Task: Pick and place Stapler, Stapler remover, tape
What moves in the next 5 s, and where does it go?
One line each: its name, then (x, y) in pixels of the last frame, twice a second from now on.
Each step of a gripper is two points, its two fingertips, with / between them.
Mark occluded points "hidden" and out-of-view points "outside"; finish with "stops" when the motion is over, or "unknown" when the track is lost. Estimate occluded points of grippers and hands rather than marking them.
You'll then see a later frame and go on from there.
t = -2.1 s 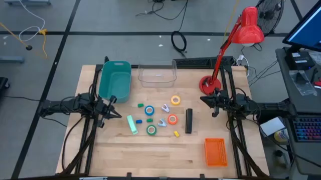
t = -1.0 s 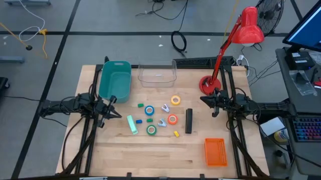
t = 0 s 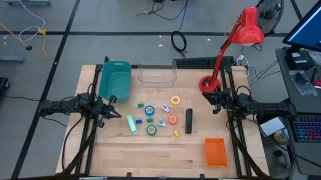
robot's left gripper: (121, 117)/(121, 117) (122, 104)/(122, 105) (122, 104)/(122, 105) (121, 104)/(121, 104) (123, 105)/(123, 106) (123, 107)/(122, 108) stops
robot's right gripper: (201, 95)/(201, 95) (202, 94)/(202, 94) (202, 94)/(202, 94) (201, 95)/(201, 95) (198, 97)/(198, 97) (196, 106)/(197, 105) (197, 118)/(197, 118) (196, 121)/(196, 121) (199, 121)/(199, 121) (195, 123)/(202, 121) (186, 123)/(193, 122)

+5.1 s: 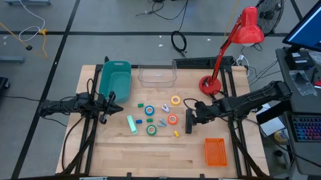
black stapler: (189, 121) (189, 121) (189, 121) (189, 121) (189, 121) (189, 121) (189, 121) (189, 121) (190, 120) (185, 115) (173, 108)
robot's right gripper: (188, 122)/(195, 121) (187, 120)/(195, 119) (185, 121)/(194, 120) (184, 124)/(192, 123) (184, 124)/(192, 122) (183, 124)/(191, 122) (183, 124)/(191, 122) (184, 124)/(192, 122) (187, 123)/(191, 122) (184, 117)/(189, 116) (168, 111)/(170, 110)

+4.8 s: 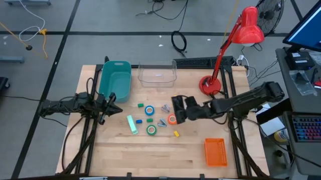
black stapler: (179, 109) (161, 106) (146, 104) (136, 103) (131, 104) (131, 102) (130, 101) stops
robot's left gripper: (122, 111)/(122, 111) (120, 109)/(120, 110) (120, 108)/(119, 108) (120, 107)/(120, 108) (121, 103)/(120, 104) (120, 96)/(114, 101) (124, 93)/(119, 99) (127, 92)/(122, 97) (128, 90)/(124, 95) (137, 92)/(134, 98) (136, 95)/(134, 97)
robot's right gripper: (174, 113)/(177, 111) (156, 109)/(158, 108) (138, 108)/(140, 106) (134, 105)/(136, 103) (128, 109)/(130, 106) (128, 102)/(130, 100) (127, 101)/(129, 99) (126, 102)/(128, 101) (126, 102)/(128, 101) (126, 104)/(128, 103) (126, 106)/(128, 104)

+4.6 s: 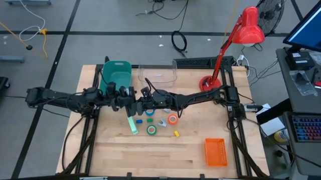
black stapler: (129, 102) (128, 101) (127, 101) (125, 97) (123, 89) (121, 82) (119, 75) (119, 72) (120, 75) (121, 78) (122, 80)
robot's left gripper: (136, 92)/(134, 98) (136, 95)/(134, 98) (136, 95)/(134, 97) (130, 91)/(129, 93) (123, 82)/(124, 83) (121, 72)/(123, 72) (120, 63)/(123, 63) (119, 67)/(122, 66) (123, 73)/(126, 73) (124, 76)/(127, 76) (126, 77)/(129, 77)
robot's right gripper: (126, 105)/(128, 103) (126, 106)/(128, 104) (127, 108)/(129, 105) (128, 105)/(130, 103) (135, 100)/(137, 98) (154, 98)/(156, 94) (171, 96)/(173, 93) stops

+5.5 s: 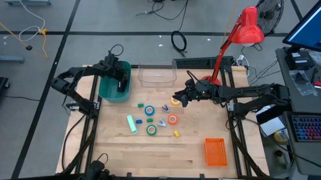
robot's left gripper: (127, 77)/(129, 78) (127, 78)/(131, 79) (127, 78)/(130, 78) (127, 77)/(130, 78) (126, 77)/(131, 78) (126, 75)/(131, 76) (118, 70)/(124, 71) (120, 74)/(125, 76) (118, 75)/(124, 78) stops

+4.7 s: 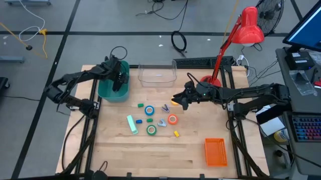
robot's left gripper: (119, 77)/(125, 78) (116, 75)/(122, 77) (118, 74)/(124, 76) (120, 79)/(125, 82) (124, 94)/(128, 97) (126, 114)/(130, 118) (127, 123)/(134, 124) (132, 120)/(138, 119) (135, 116)/(142, 115) (133, 122)/(140, 119) (128, 124)/(135, 121)

